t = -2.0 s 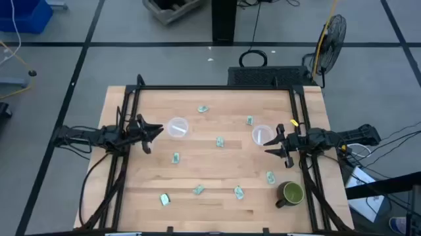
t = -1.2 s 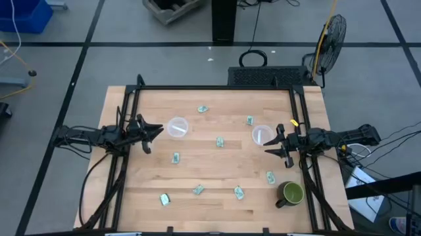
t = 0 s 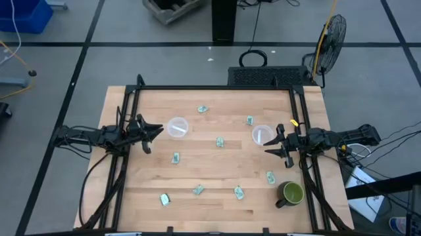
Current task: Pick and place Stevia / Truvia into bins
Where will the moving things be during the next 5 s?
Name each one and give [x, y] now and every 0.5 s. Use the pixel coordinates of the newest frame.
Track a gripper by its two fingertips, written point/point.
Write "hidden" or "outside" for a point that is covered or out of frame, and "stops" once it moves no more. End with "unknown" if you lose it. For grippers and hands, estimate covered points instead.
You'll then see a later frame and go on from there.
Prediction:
robot's left gripper: [163, 126]/[164, 129] [163, 126]/[164, 129] [163, 126]/[164, 129] [163, 126]/[164, 129] [163, 126]/[164, 129] [163, 125]/[164, 128] [162, 124]/[163, 127] [161, 123]/[162, 125] [154, 111]/[155, 114] [169, 109]/[171, 112] [178, 111]/[180, 114]
robot's right gripper: [263, 152]/[262, 147] [263, 152]/[262, 147] [263, 152]/[262, 147] [263, 152]/[262, 147] [263, 152]/[262, 147] [264, 152]/[262, 146] [264, 149]/[263, 144] [264, 134]/[265, 129] [251, 118]/[252, 113] [249, 120]/[250, 116] [246, 125]/[247, 121]

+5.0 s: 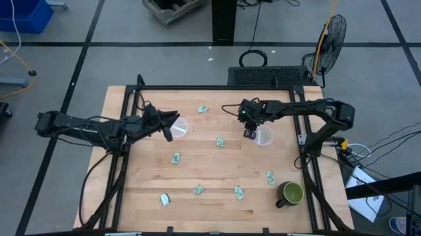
robot's right gripper: [246, 125]/[247, 121] [247, 122]/[249, 118] [247, 125]/[248, 120] [250, 123]/[251, 119] [249, 119]/[249, 119] [249, 121]/[250, 119] [251, 122]/[252, 119] [251, 120]/[251, 120] [254, 119]/[254, 119] [267, 137]/[267, 137] [263, 137]/[263, 136]

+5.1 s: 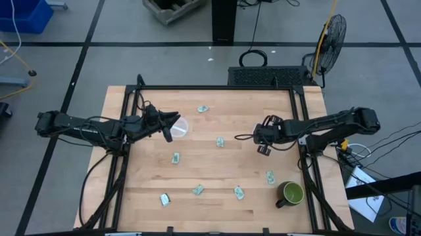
robot's left gripper: [178, 112]/[180, 115] [187, 113]/[189, 115] [198, 100]/[200, 103] [204, 104]/[206, 106] [201, 105]/[203, 106] [199, 107]/[202, 109] [199, 109]/[200, 109] [192, 113]/[192, 113] [177, 127]/[177, 127] stops
robot's right gripper: [262, 135]/[263, 133] [246, 133]/[247, 129] [241, 131]/[242, 127] [240, 130]/[241, 126] [240, 130]/[241, 126] [240, 130]/[241, 126] [241, 130]/[242, 126] [240, 130]/[242, 126] [240, 130]/[241, 126] [237, 132]/[238, 128] [222, 148]/[222, 141]

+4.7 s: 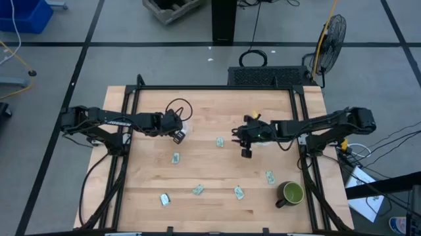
green sweetener packet: [220, 142] [220, 142] [220, 142] [220, 142] [230, 139] [239, 136] hidden hidden hidden hidden [261, 136]
robot's left gripper: [175, 127]/[176, 127] [175, 125]/[179, 128] [180, 123]/[185, 127] [188, 119]/[192, 123] [188, 119]/[192, 123] [188, 120]/[192, 123] [189, 119]/[193, 123] [192, 117]/[196, 121] [196, 127]/[198, 132] [180, 150]/[183, 155] [167, 154]/[172, 157]
robot's right gripper: [231, 140]/[231, 136] [221, 150]/[221, 142] [220, 150]/[219, 142] [221, 147]/[221, 141] [221, 143]/[221, 143] [248, 135]/[248, 134] [261, 135]/[261, 135] [260, 138]/[261, 136] [254, 135]/[255, 132] [249, 127]/[250, 123] [248, 123]/[249, 119]

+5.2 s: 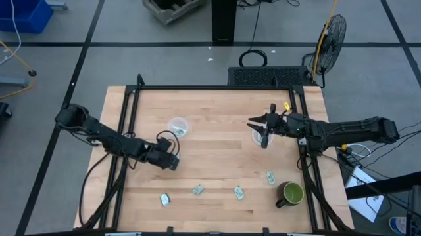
green sweetener packet: [176, 158] [176, 158] hidden [185, 152] hidden hidden hidden hidden [176, 129] stops
robot's left gripper: [173, 156]/[177, 158] [172, 154]/[176, 158] [174, 150]/[174, 151] [189, 141]/[189, 141] [177, 126]/[177, 126] [175, 125]/[176, 127] [187, 128]/[189, 131] [177, 174]/[177, 179] [165, 196]/[166, 201] [162, 197]/[164, 201] [164, 181]/[166, 185]

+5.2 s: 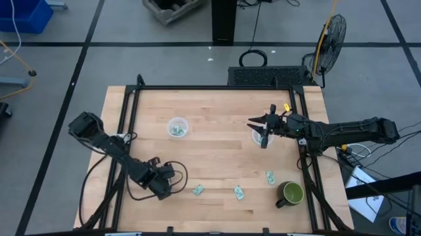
robot's left gripper: [166, 176]/[167, 180] [174, 161]/[174, 162] [174, 125]/[174, 126] [178, 126]/[179, 128] [190, 126]/[191, 127] [199, 133]/[200, 135] [201, 132]/[202, 134] [201, 132]/[202, 134] [201, 131]/[202, 134] [201, 130]/[202, 133] [201, 127]/[202, 129]
robot's right gripper: [248, 123]/[249, 119] [248, 123]/[249, 119] [248, 122]/[249, 118] [247, 126]/[248, 121] [236, 148]/[236, 142] [256, 160]/[257, 154] [270, 167]/[273, 163] [272, 174]/[276, 171] [272, 174]/[274, 172] [256, 165]/[256, 165] [266, 133]/[266, 133]

